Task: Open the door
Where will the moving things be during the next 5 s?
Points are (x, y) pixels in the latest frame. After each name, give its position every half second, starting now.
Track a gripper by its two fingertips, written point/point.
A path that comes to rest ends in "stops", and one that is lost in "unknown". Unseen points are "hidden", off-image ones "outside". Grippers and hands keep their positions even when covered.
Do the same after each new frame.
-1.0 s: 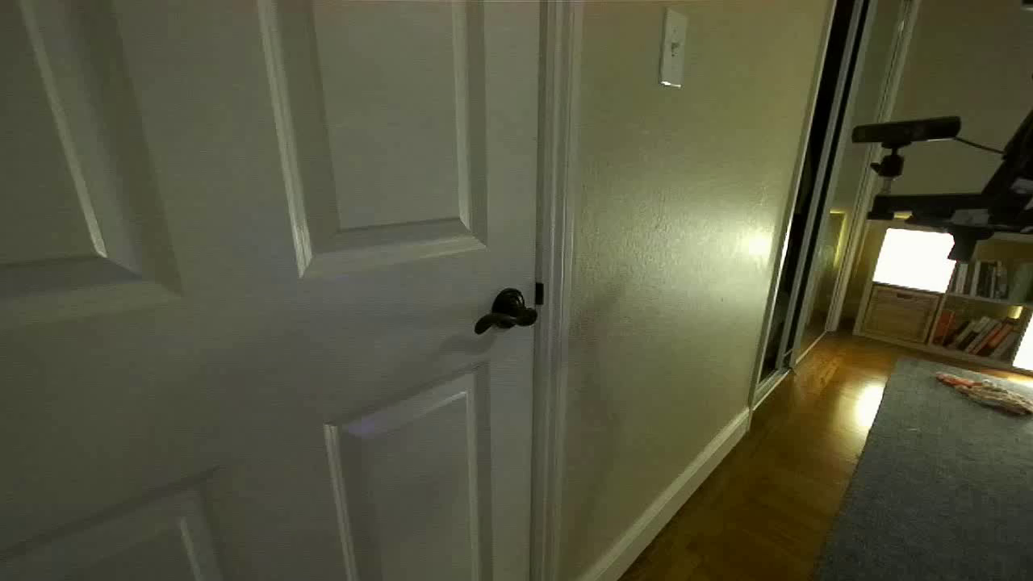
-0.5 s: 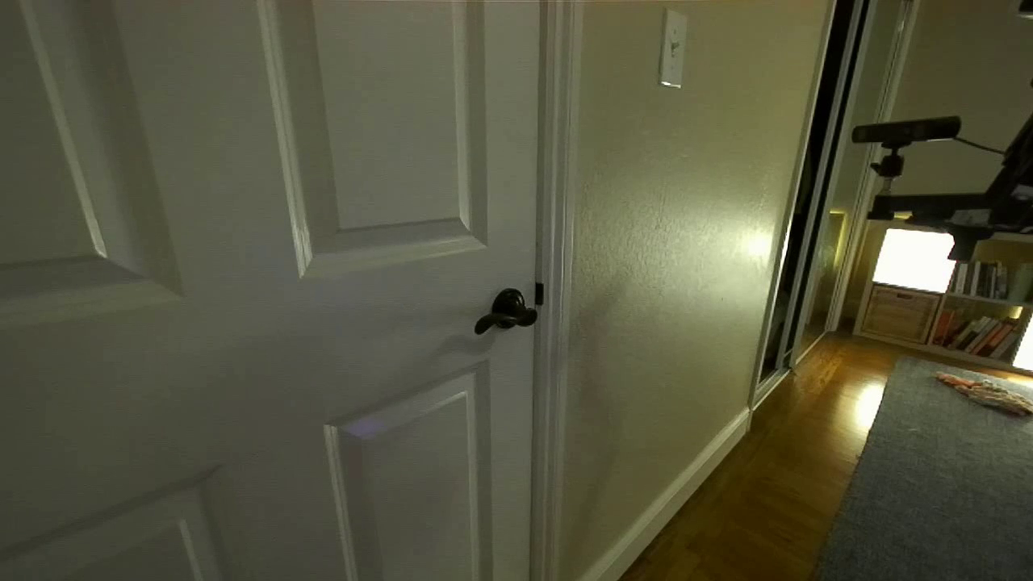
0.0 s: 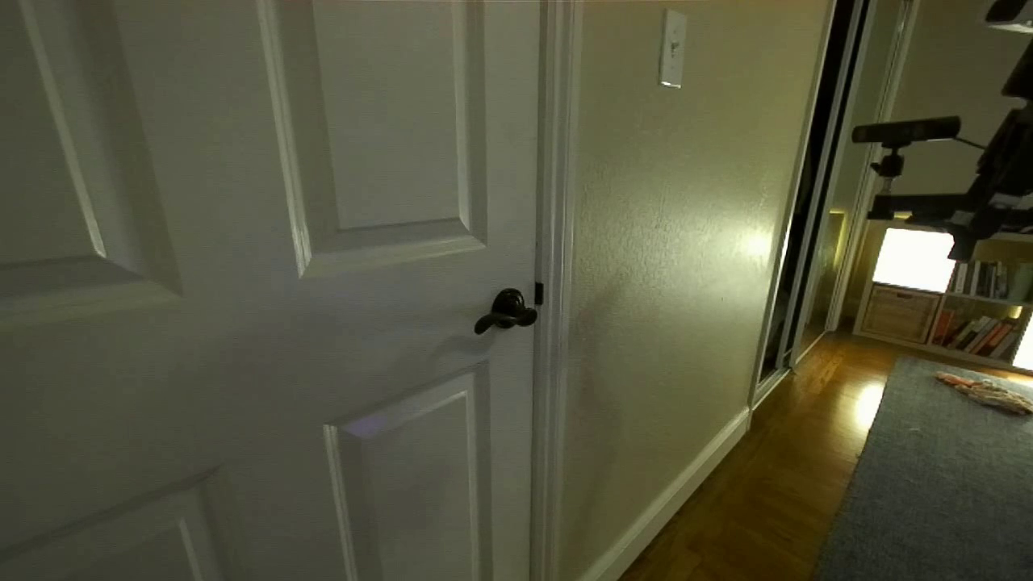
gripper: (971, 211)/(982, 229) (871, 232)/(863, 246) (760, 236)/(728, 246) (749, 236)/(716, 245) (721, 265)/(676, 269) (632, 312)/(566, 306) (555, 325)/(491, 303) (529, 325)/(473, 297) (503, 324)/(466, 305) (499, 332)/(480, 322) (501, 345)/(482, 336)

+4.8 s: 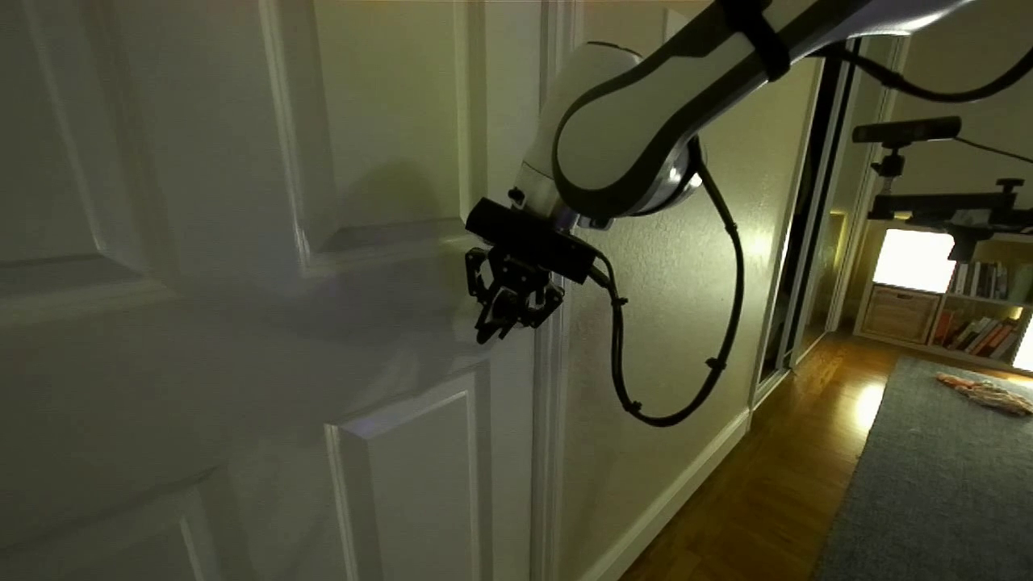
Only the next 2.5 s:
white paneled door with black lever handle: (268, 290) (271, 290) (287, 290) (312, 289) (336, 288) (344, 287)
gripper: (500, 336)/(481, 326) (504, 362)/(490, 356) (528, 380)/(513, 374) (559, 408)/(544, 405) (620, 419)/(581, 419) (741, 321)/(692, 320)

